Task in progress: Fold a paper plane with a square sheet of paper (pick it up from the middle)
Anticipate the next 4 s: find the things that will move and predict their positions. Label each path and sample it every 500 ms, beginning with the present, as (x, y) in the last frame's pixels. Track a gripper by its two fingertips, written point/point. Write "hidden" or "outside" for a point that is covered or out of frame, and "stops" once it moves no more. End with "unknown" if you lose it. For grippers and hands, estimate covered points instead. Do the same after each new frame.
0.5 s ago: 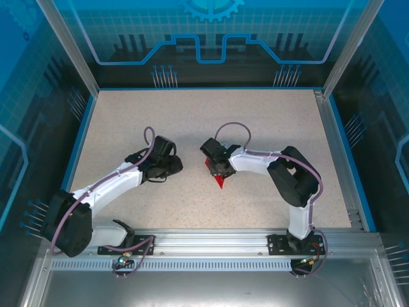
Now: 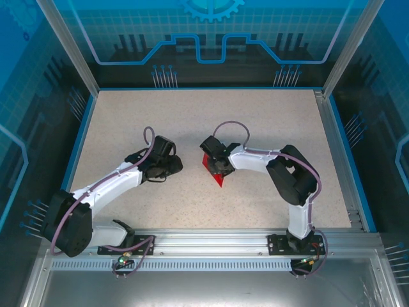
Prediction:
robot's left gripper: (170, 169)/(178, 165) (170, 169)/(178, 165) (170, 169)/(178, 165) (169, 168)/(179, 165) (154, 161)/(174, 155) (135, 157)/(158, 149) (118, 152)/(140, 144) (127, 148)/(149, 145) (132, 146)/(153, 145)
robot's right gripper: (216, 168)/(221, 168) (215, 168)/(221, 167) (214, 166)/(223, 165) (222, 158)/(234, 157) (269, 143)/(288, 146) (281, 152)/(300, 154) (266, 146)/(283, 144) (262, 145)/(283, 142) (262, 145)/(284, 142)

